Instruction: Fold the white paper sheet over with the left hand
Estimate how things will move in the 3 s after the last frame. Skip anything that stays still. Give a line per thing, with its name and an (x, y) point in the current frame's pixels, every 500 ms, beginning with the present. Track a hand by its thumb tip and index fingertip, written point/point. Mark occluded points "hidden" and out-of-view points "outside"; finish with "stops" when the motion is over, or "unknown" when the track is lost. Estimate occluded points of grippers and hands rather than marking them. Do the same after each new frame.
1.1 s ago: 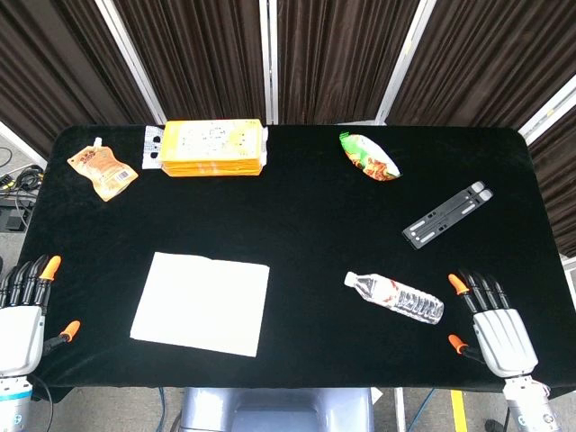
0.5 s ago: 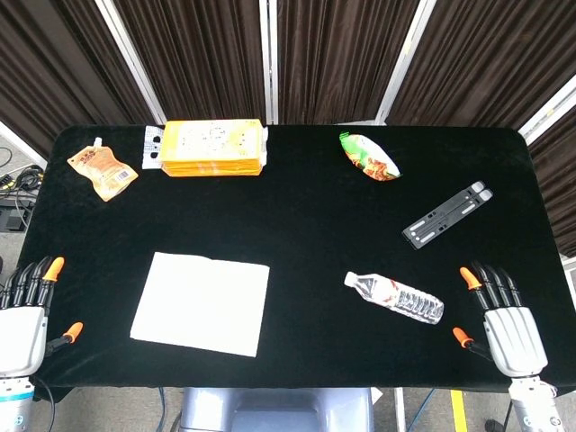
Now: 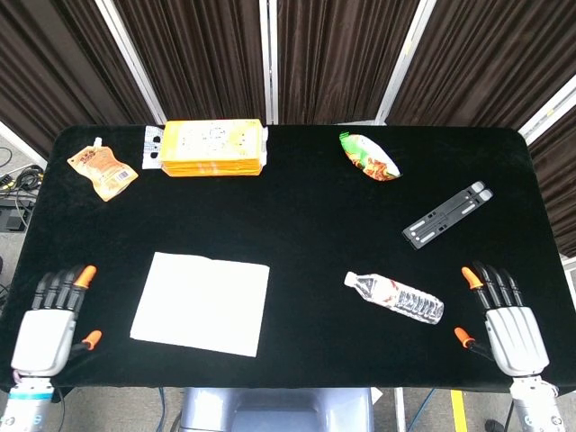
white paper booklet: (201, 303) (201, 303) (201, 303) (203, 299) (212, 295) (225, 295) (229, 297)
left robot hand: (98, 332)/(93, 267) (135, 347)/(145, 287) (149, 343)/(163, 287) (151, 334)/(166, 283) (161, 323)/(176, 279) (182, 317)/(198, 277) (173, 316)/(188, 275)

